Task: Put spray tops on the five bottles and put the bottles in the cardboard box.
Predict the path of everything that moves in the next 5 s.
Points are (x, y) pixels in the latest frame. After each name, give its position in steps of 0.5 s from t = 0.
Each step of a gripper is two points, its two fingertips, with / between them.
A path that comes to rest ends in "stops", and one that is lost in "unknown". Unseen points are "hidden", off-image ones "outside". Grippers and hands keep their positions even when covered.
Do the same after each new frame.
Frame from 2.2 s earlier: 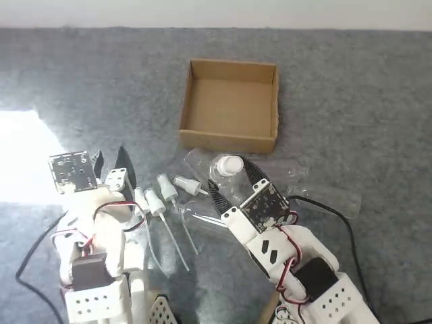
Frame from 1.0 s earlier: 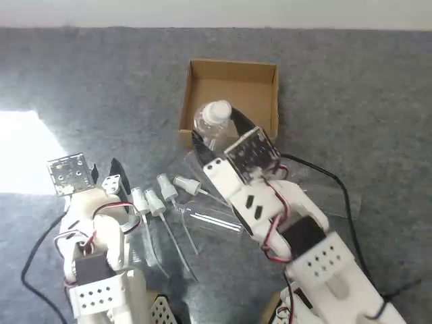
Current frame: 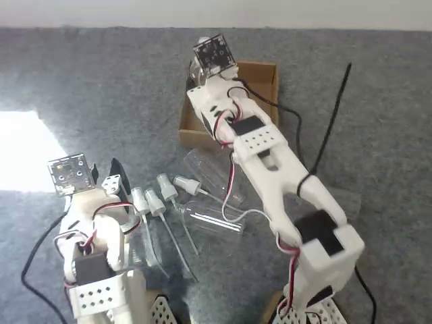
left gripper: (95, 163)/(113, 158) (95, 163)/(113, 158) (95, 163)/(113, 158) (95, 163)/(113, 158) (95, 163)/(113, 158) (95, 163)/(113, 158) (95, 163)/(113, 158) (94, 163)/(113, 158) (94, 163)/(113, 158) (92, 163)/(111, 158) (81, 165)/(101, 158)
right gripper: (188, 79)/(216, 66) (187, 77)/(216, 66) (187, 74)/(217, 66) (186, 73)/(216, 66) (189, 75)/(217, 68) (192, 80)/(219, 71) (194, 85)/(221, 74) (199, 85)/(224, 74) (205, 92)/(231, 80) (203, 112)/(228, 98) (186, 152)/(210, 132)

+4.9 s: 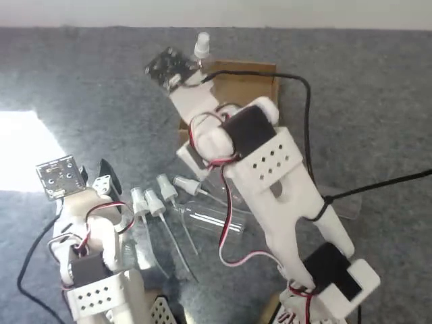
clear plastic bottle: (212, 218) (212, 218) hidden hidden hidden (217, 219) hidden hidden hidden hidden (278, 221)
left gripper: (83, 165)/(103, 159) (76, 166)/(96, 158) stops
right gripper: (186, 142)/(210, 122) (187, 180)/(209, 160) (187, 210)/(208, 189) (188, 222)/(208, 200) (190, 226)/(209, 203) (195, 230)/(212, 206) (212, 230)/(229, 206) (236, 232)/(252, 207) (256, 230)/(272, 205) (258, 229)/(275, 205) (260, 230)/(276, 207)

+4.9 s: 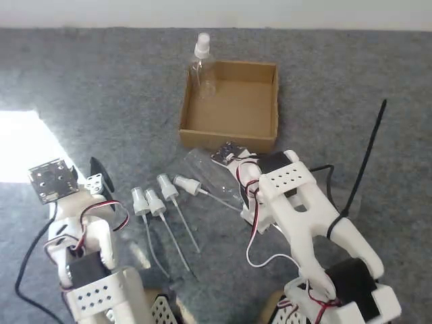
clear plastic bottle: (278, 221) (279, 222) (281, 223) (283, 225) (283, 227) (283, 226) (281, 226) (279, 224) hidden (273, 209) (272, 197)
right gripper: (261, 229)/(277, 207) (255, 232)/(274, 209) (255, 234)/(276, 209) (257, 234)/(278, 209) (256, 236)/(277, 211) (255, 232)/(274, 209) (255, 231)/(272, 207) (254, 223)/(272, 201) (253, 216)/(274, 195) (252, 212)/(276, 190) (255, 200)/(282, 180)

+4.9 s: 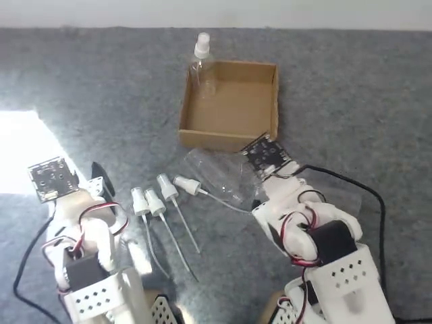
white spray top with tube: (175, 205) (175, 205) (175, 205) (175, 205) (176, 205) (177, 204) (178, 203) (175, 203) (171, 204) (167, 194) (158, 175)
left gripper: (75, 169)/(94, 162) (85, 166)/(103, 162) (95, 168)/(114, 166) (98, 176)/(120, 175) (102, 181)/(124, 180) (128, 183)/(151, 180) (151, 184)/(173, 181) (157, 184)/(175, 181) (161, 183)/(175, 181) (158, 172)/(172, 169) (147, 156)/(162, 152)
right gripper: (254, 201)/(281, 181) (257, 196)/(285, 177) (259, 192)/(287, 174) (259, 192)/(287, 174) (259, 192)/(287, 174) (259, 192)/(287, 174) (259, 192)/(287, 174) (259, 193)/(287, 175) (259, 194)/(287, 176) (258, 194)/(286, 175) (252, 191)/(280, 172)

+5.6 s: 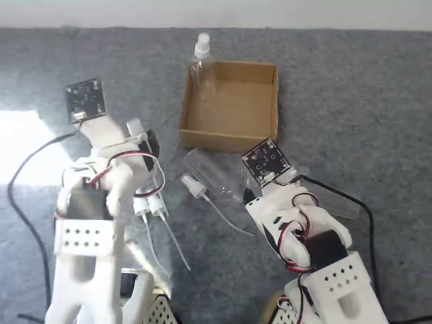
clear plastic bottle: (264, 188) (248, 182) (232, 176) (210, 188) (205, 192) (201, 196) (199, 198) (201, 196) (204, 194) stops
white spray top with tube: (146, 153) (134, 141) (123, 130) (97, 132) (111, 134) (120, 137) (139, 144) (158, 154) (172, 164) (187, 177) (193, 184)
left gripper: (134, 137)/(151, 130) (118, 128)/(139, 119) (103, 118)/(128, 109) (74, 128)/(97, 111) (88, 129)/(111, 113) (97, 130)/(121, 116) (116, 132)/(140, 120) (135, 137)/(159, 129) (149, 143)/(173, 138) (148, 143)/(178, 139) (128, 139)/(163, 132)
right gripper: (246, 188)/(273, 169) (227, 182)/(256, 163) (209, 176)/(238, 157) (191, 192)/(215, 168) (186, 197)/(209, 171) (181, 202)/(203, 175) (179, 205)/(200, 177) (180, 202)/(202, 175) (183, 198)/(205, 171) (185, 197)/(207, 171) (186, 198)/(208, 173)

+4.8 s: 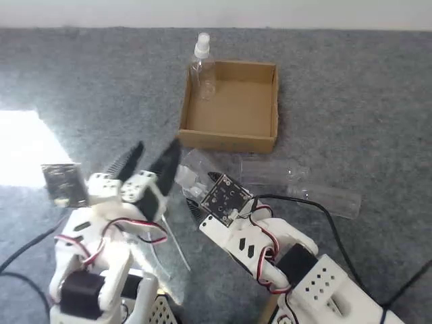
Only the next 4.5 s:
clear plastic bottle: (207, 194) (207, 194) (211, 192) (212, 192) (216, 189) (220, 185) (217, 182) (213, 178) (223, 162) (215, 146)
white spray top with tube: (195, 186) (190, 182) (194, 181) (198, 180) (203, 177) (217, 182) (219, 184) (217, 184) (229, 170) (221, 153)
left gripper: (142, 141)/(178, 137) (107, 135)/(142, 124) (121, 136)/(154, 126) (139, 140)/(174, 135) (149, 142)/(183, 141) (172, 148)/(205, 153) (152, 146)/(186, 146) (121, 141)/(156, 134) (97, 153)/(129, 141) (86, 153)/(116, 139)
right gripper: (186, 198)/(208, 173) (186, 198)/(208, 173) (188, 197)/(212, 169) (189, 197)/(213, 169) (193, 193)/(217, 167) (198, 191)/(222, 163) (198, 191)/(223, 164) (198, 192)/(224, 167) (211, 178)/(240, 154) (202, 161)/(233, 135)

